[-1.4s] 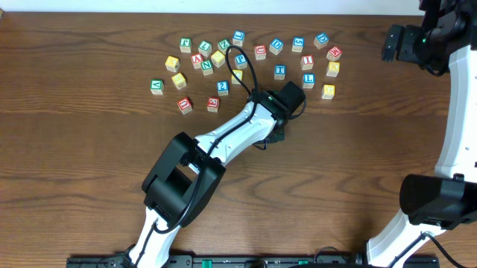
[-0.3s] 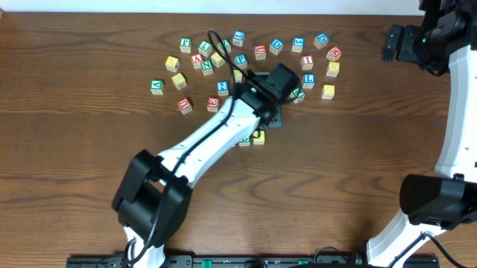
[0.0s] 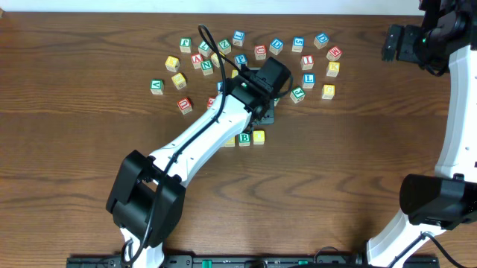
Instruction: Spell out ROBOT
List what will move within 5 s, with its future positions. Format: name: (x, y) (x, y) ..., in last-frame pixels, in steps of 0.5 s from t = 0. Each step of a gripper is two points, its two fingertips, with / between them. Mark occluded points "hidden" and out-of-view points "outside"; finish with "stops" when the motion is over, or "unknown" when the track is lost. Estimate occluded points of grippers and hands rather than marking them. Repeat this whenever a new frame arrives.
robot's left gripper: (243, 111)/(257, 111) (227, 80)/(245, 81) (210, 51)/(228, 51) (240, 38)/(258, 40) (267, 62)/(291, 66) (268, 67)/(287, 70) (273, 67)/(283, 68) (273, 67)/(281, 69) (268, 82)/(277, 83) (273, 128)/(282, 128) (266, 127)/(275, 127)

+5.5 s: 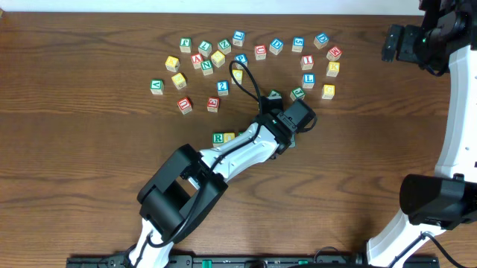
robot's left gripper: (264, 133)/(279, 132) (263, 133)/(277, 132) (256, 125)/(273, 127) (215, 118)/(232, 118) (195, 114)/(211, 113) (195, 114)/(211, 113) (195, 114)/(211, 113) (195, 113)/(211, 112) (189, 109)/(206, 108) (235, 119)/(246, 120) (277, 131)/(286, 132)

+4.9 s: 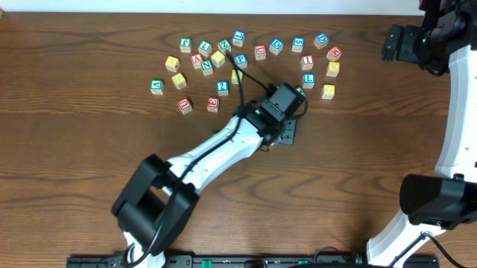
robot's left gripper: (275, 127)/(285, 129) (281, 142)/(289, 144) (280, 131)/(288, 133) (272, 127)/(279, 127) (270, 130)/(277, 129) (268, 120)/(274, 120) (260, 107)/(261, 107) (258, 121)/(259, 121) (257, 125)/(258, 125) (248, 112)/(249, 112) (177, 116)/(178, 116)

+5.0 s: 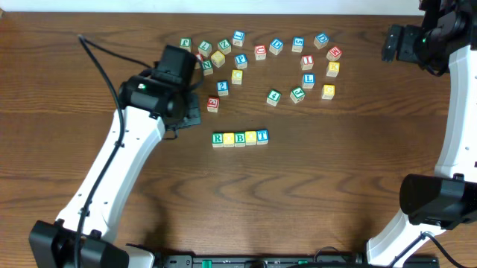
blue T block: (262, 137) (264, 137) (265, 136) (267, 136) (271, 136) stops
yellow O block: (251, 138) (252, 138) (253, 138) (256, 138) (259, 138) stops
green B block: (240, 139) (241, 139) (242, 139) (245, 139) (248, 139) stops
yellow O block: (229, 139) (230, 139) (231, 139) (234, 139) (237, 140) stops
green R block: (218, 140) (219, 140) (220, 140) (222, 140) (226, 140) stops
robot's left gripper: (177, 116)/(178, 116) (196, 133)/(198, 133) (204, 137)/(205, 137) (211, 134)/(213, 134) (219, 135)/(220, 135) (222, 135)/(223, 135) (209, 124)/(210, 124) (139, 115)/(166, 110) (130, 116)/(170, 110) stops

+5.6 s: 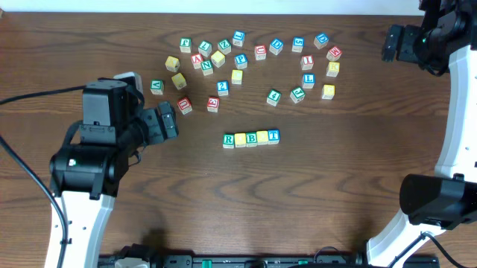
robot's left gripper: (129, 119)/(170, 112) (102, 114)/(145, 107) (116, 149)/(158, 147) (118, 153)/(159, 152) stops
robot's right gripper: (385, 50)/(429, 58) (385, 50)/(429, 58) (385, 50)/(428, 58) (385, 50)/(428, 58) (385, 50)/(428, 58) (385, 51)/(429, 59) (359, 4)/outside (336, 128)/(385, 110) (321, 160)/(360, 144) stops

